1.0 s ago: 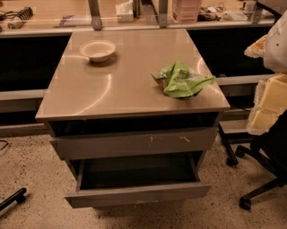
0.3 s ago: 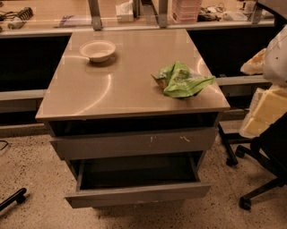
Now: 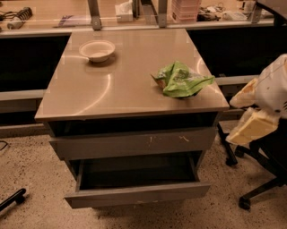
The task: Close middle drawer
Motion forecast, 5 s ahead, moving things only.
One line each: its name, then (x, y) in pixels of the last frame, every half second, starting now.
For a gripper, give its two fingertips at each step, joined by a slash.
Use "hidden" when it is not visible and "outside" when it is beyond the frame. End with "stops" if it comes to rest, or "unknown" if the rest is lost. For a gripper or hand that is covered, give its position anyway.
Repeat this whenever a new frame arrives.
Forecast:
robot gripper: (230, 103)/(228, 140) (203, 155)/(203, 167) (192, 186)/(193, 189) (188, 202)/(189, 205) (183, 221)/(184, 225) (178, 226)/(180, 227) (177, 227)/(178, 227) (173, 221)/(174, 224) (169, 214)/(170, 217) (168, 209)/(169, 212) (166, 204)/(167, 208)

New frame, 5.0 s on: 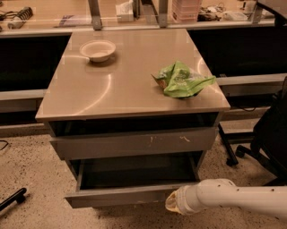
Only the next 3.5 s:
gray wooden drawer: (138, 181) (138, 179) (138, 177) (137, 174) (137, 171) (137, 170) stops
robot gripper: (166, 204)/(167, 208) (164, 197)/(165, 201) (162, 191)/(162, 195) (161, 185)/(161, 189) (161, 178)/(161, 182) (160, 179)/(160, 183) (159, 181)/(159, 185) (158, 182)/(159, 186)

